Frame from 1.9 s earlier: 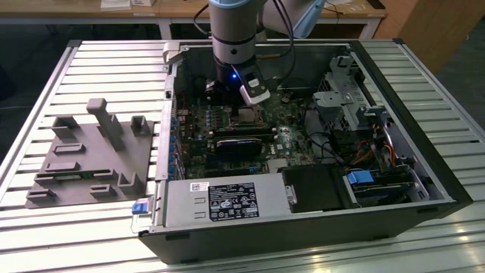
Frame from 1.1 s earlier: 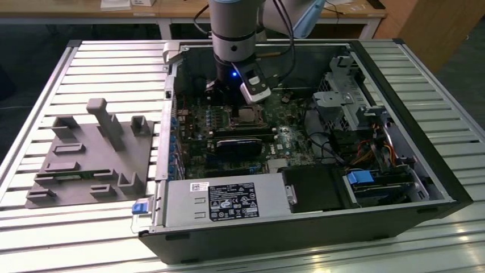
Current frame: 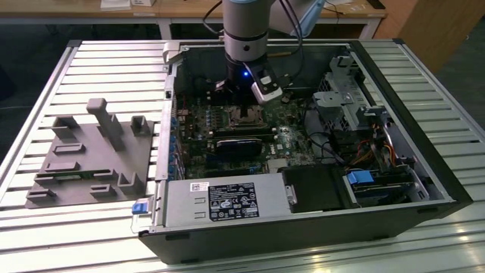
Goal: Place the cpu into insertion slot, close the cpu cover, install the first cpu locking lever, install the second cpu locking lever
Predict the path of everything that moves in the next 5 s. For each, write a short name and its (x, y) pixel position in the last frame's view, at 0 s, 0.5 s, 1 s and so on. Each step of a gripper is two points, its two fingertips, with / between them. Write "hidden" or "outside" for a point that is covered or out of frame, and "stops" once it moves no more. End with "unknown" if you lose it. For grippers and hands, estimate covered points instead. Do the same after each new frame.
gripper: (245, 114)/(245, 114) (249, 114)/(249, 114) (250, 114)/(250, 114) (250, 111)/(250, 111) (251, 108)/(250, 108) (251, 104)/(251, 104) stops

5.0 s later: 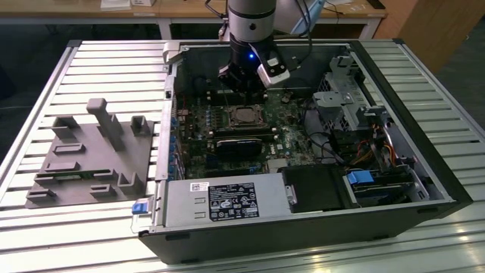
gripper: (249, 102)/(249, 102) (249, 102)/(249, 102) (247, 102)/(247, 102) (243, 102)/(243, 102) (238, 103)/(238, 103) (235, 103)/(235, 103) (231, 103)/(231, 103) (227, 103)/(227, 103) (225, 102)/(225, 102) (222, 100)/(222, 100) (220, 96)/(220, 96)

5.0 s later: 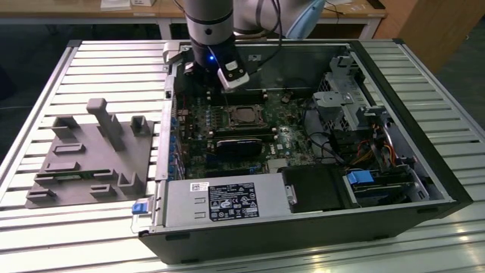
thin metal CPU locking lever: (226, 98) (226, 98) (226, 98) (226, 98) (227, 97) (228, 97) (234, 98) (241, 100) stops
gripper: (220, 96)/(220, 96) (219, 91)/(219, 91) (219, 89)/(218, 89) (219, 89)/(218, 89) (221, 89)/(221, 89) (225, 90)/(225, 90) (230, 90)/(229, 90) (233, 90)/(233, 90) (234, 90)/(234, 90) (237, 90)/(237, 90) (241, 90)/(241, 90)

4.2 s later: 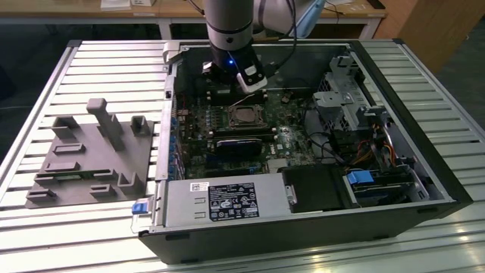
gripper: (235, 90)/(234, 90) (238, 90)/(238, 90) (242, 90)/(242, 90) (245, 90)/(245, 90) (245, 91)/(245, 91) (245, 91)/(245, 91) (246, 92)/(246, 92) stops

